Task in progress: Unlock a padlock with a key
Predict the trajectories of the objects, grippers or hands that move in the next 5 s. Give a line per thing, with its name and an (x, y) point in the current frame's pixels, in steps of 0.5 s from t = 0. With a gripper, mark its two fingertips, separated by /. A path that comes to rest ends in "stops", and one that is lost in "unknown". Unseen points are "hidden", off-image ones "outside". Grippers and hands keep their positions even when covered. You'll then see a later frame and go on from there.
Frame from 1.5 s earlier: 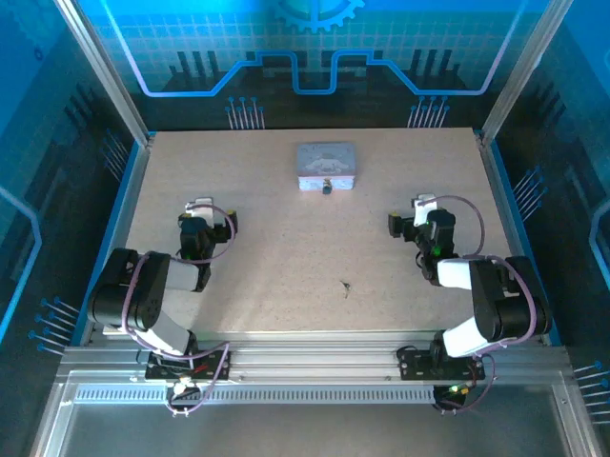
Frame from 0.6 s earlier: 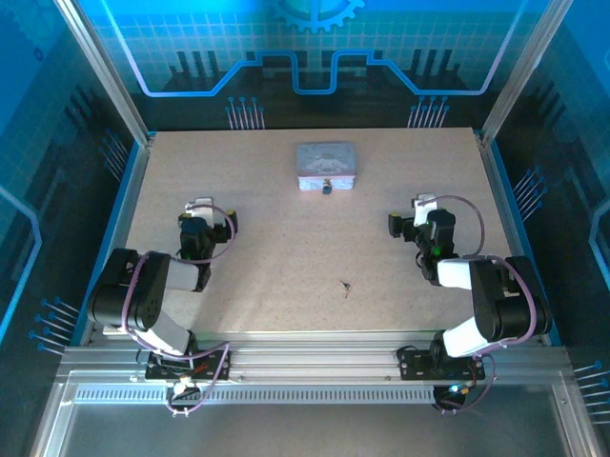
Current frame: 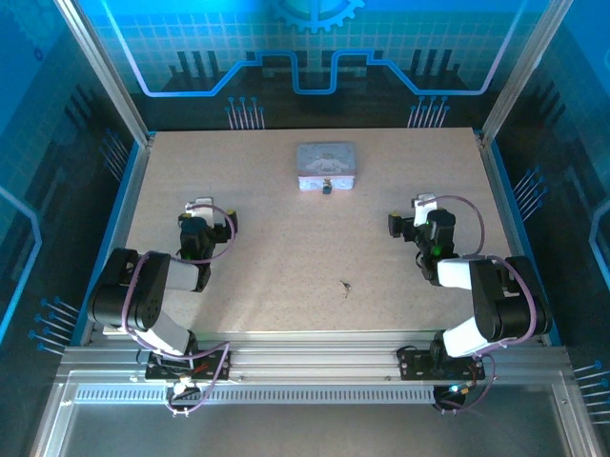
robot's left gripper: (195, 212)/(228, 211) (189, 207)/(223, 205) (221, 225)/(244, 222) (264, 269)/(280, 268) (263, 277)/(280, 276) (265, 278)/(282, 277) stops
robot's right gripper: (398, 214)/(431, 212) (401, 202)/(434, 201) (356, 256)/(375, 251) (348, 291)/(358, 286) (341, 285)/(349, 280) (341, 285)/(348, 280) (343, 286)/(351, 280) (347, 290)/(354, 284) (347, 290)/(351, 286) (349, 287)/(349, 286) (347, 280)/(347, 280)

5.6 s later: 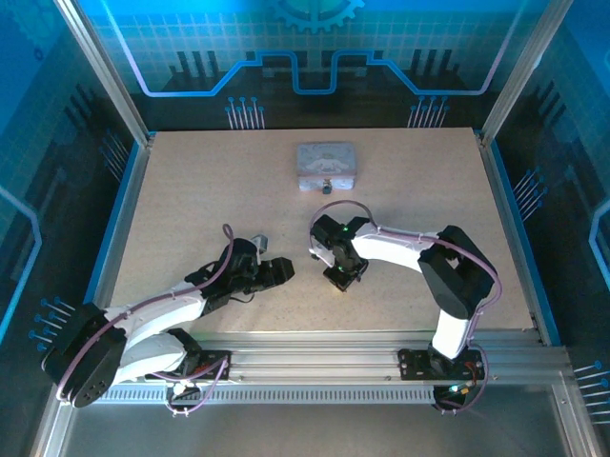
small metal keys on a ring: (345, 288) hidden hidden (327, 256) (321, 242) (320, 239) (318, 237) (316, 238) (311, 253) (311, 263) (313, 254)
robot's left gripper: (277, 273)/(293, 269) (278, 272)/(293, 268) (277, 267)/(291, 266) (285, 256)/(294, 251) (304, 233)/(310, 228) (314, 235)/(319, 231) (320, 232)/(320, 232) (309, 223)/(309, 223) (313, 248)/(313, 248) (315, 251)/(315, 251) (317, 246)/(317, 246)
robot's right gripper: (345, 281)/(345, 281) (342, 277)/(342, 277) (340, 272)/(340, 272) (332, 246)/(332, 246) (329, 240)/(329, 240) (328, 241)/(328, 241) (329, 241)/(329, 241) (339, 245)/(350, 237) (321, 259)/(328, 248) (317, 257)/(322, 249) (314, 254)/(317, 250)

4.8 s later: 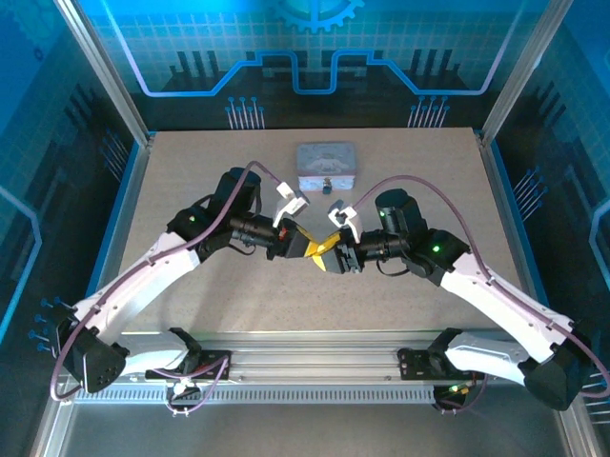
small metal keys on a ring: (313, 254) (314, 253) (311, 249) (310, 247) (310, 247) (308, 244) (305, 245) (305, 249) (308, 245) (310, 240) (311, 238)
robot's left gripper: (317, 248)/(317, 248) (317, 247)/(317, 247) (299, 230)/(306, 241) (306, 230)/(309, 233) (313, 234)/(313, 234) (310, 233)/(310, 233) (307, 237)/(307, 237) (309, 241)/(309, 241) (309, 239)/(310, 241) (298, 232)/(302, 240) (304, 230)/(305, 234)
robot's right gripper: (316, 256)/(320, 250) (313, 255)/(313, 255) (315, 252)/(315, 252) (315, 247)/(315, 247) (315, 247)/(315, 247) (318, 254)/(325, 247) (322, 254)/(327, 245) (307, 251)/(309, 246) (308, 248)/(308, 248) (314, 242)/(314, 242) (313, 238)/(313, 238)

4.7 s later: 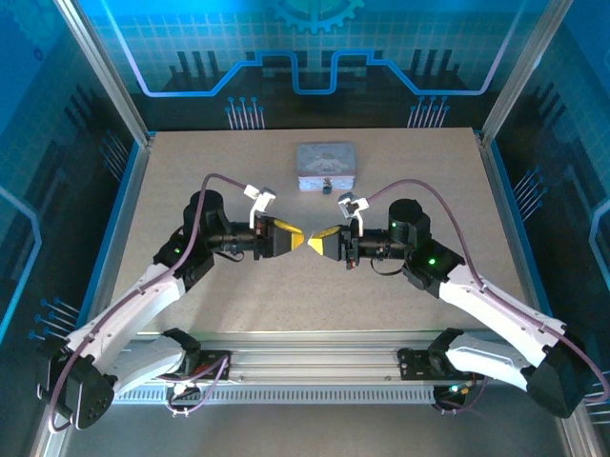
small metal keys on a ring: (312, 238) (311, 238) (311, 237) (311, 237) (310, 244) (311, 251) (312, 252) (314, 249) (316, 244) stops
robot's left gripper: (301, 233)/(303, 237) (307, 233)/(308, 237) (307, 235)/(308, 238) (310, 237)/(310, 237) (309, 245)/(309, 245) (309, 244)/(309, 244) (309, 251)/(309, 251) (309, 251)/(310, 251) (302, 236)/(308, 244) (309, 229)/(313, 239) (314, 230)/(317, 236)
robot's right gripper: (314, 239)/(314, 239) (313, 237)/(313, 237) (313, 237)/(313, 237) (314, 236)/(314, 236) (323, 232)/(328, 228) (326, 238)/(330, 232) (315, 241)/(318, 239) (315, 240)/(315, 240) (320, 229)/(320, 229) stops

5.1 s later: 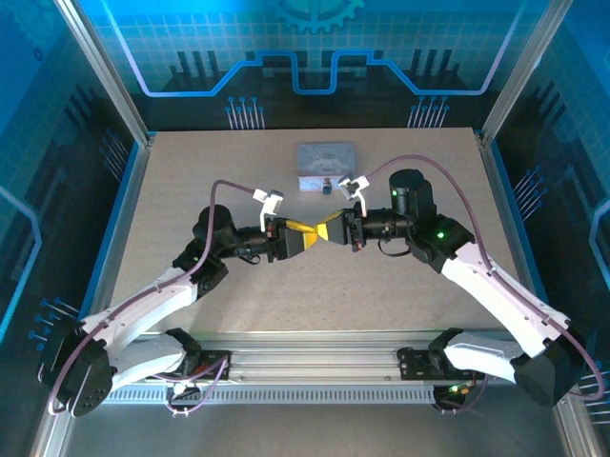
small metal keys on a ring: (316, 239) (317, 239) (318, 240) (308, 241) (289, 228) (288, 211) (292, 195) (296, 178) (297, 196) (293, 218) (280, 231)
pale blue tin box: (326, 167) (326, 167) (326, 167) (326, 167) (326, 167) (326, 166) (325, 166) (325, 166) (317, 173) (309, 188) (309, 193)
small blue padlock: (327, 189) (327, 189) (327, 189) (327, 189) (327, 189) (326, 188) (326, 188) (325, 188) (313, 196) (299, 211) (298, 215)
robot's left gripper: (314, 230)/(317, 236) (315, 234)/(316, 237) (316, 237)/(316, 237) (306, 239)/(306, 239) (281, 233)/(281, 233) (287, 181)/(287, 181) (291, 172)/(291, 172) (296, 176)/(296, 176) (296, 197)/(296, 197) (292, 214)/(292, 214) (274, 227)/(274, 227)
robot's right gripper: (318, 226)/(318, 226) (322, 223)/(322, 223) (322, 224)/(322, 224) (324, 224)/(333, 221) (343, 201)/(358, 205) (351, 163)/(368, 173) (342, 156)/(364, 169) (337, 164)/(355, 173) (327, 181)/(341, 186) (319, 211)/(334, 213) (322, 210)/(340, 210)

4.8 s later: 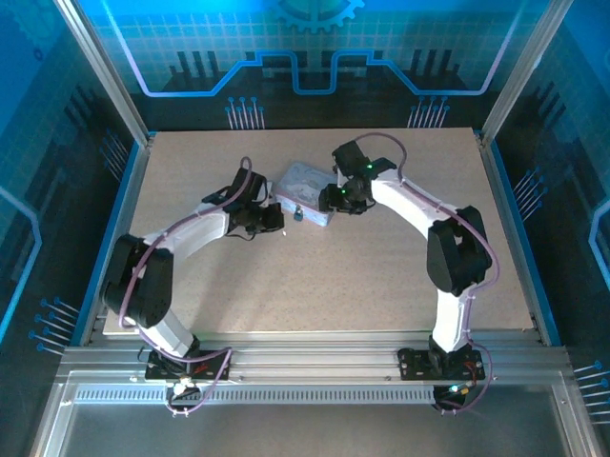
small metal keys on a ring: (284, 228) (273, 235) (262, 242) (256, 249) (255, 248) (257, 254) (275, 251) (277, 251) (278, 252) stops
pale blue tin box: (309, 193) (309, 193) (309, 193) (311, 194) (317, 198) (328, 205) stops
small blue padlock: (298, 215) (298, 215) (298, 215) (299, 215) (314, 222) (326, 228) hidden hidden hidden hidden hidden
robot's left gripper: (281, 223)/(281, 223) (260, 233)/(260, 233) (254, 239)/(254, 239) (254, 244)/(254, 244) (252, 244)/(252, 244) (254, 250)/(254, 250) (271, 251)/(271, 251) stops
robot's right gripper: (327, 208)/(344, 210) (286, 203)/(305, 202) (279, 166)/(302, 167) (268, 182)/(289, 176) (285, 200)/(300, 191) (294, 211)/(317, 202) (319, 240)/(339, 238) (323, 233)/(337, 234) (325, 229)/(338, 230) (329, 226)/(344, 227) (333, 225)/(338, 225)

